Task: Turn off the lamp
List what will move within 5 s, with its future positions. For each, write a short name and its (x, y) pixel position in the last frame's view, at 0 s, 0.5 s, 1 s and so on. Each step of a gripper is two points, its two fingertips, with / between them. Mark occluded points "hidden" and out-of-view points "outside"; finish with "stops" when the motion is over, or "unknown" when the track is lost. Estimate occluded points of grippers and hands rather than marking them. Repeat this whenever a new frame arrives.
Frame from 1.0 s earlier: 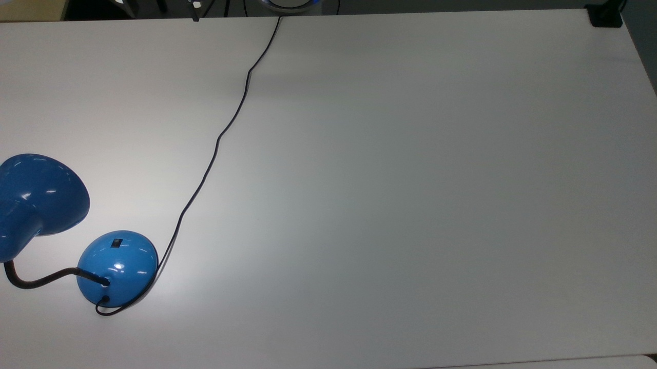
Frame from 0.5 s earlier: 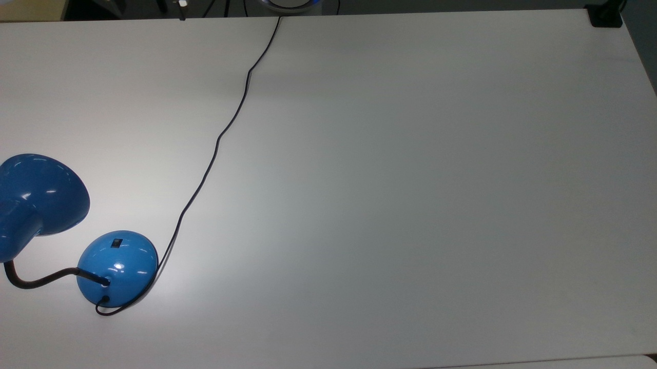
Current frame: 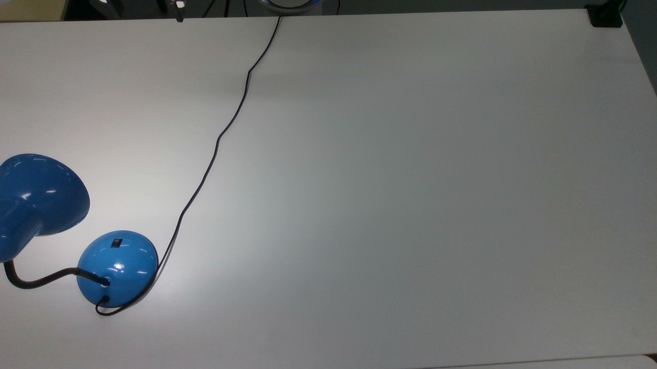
gripper: (122, 14)/(178, 18) (142, 27)/(161, 27) (130, 75)/(130, 75) (109, 152)/(109, 152) (111, 210)/(111, 210) (114, 227)/(114, 227) (110, 240)/(110, 240) (112, 241)/(112, 241) (109, 237)/(109, 237) (175, 164)/(176, 164) (196, 36)/(227, 37)

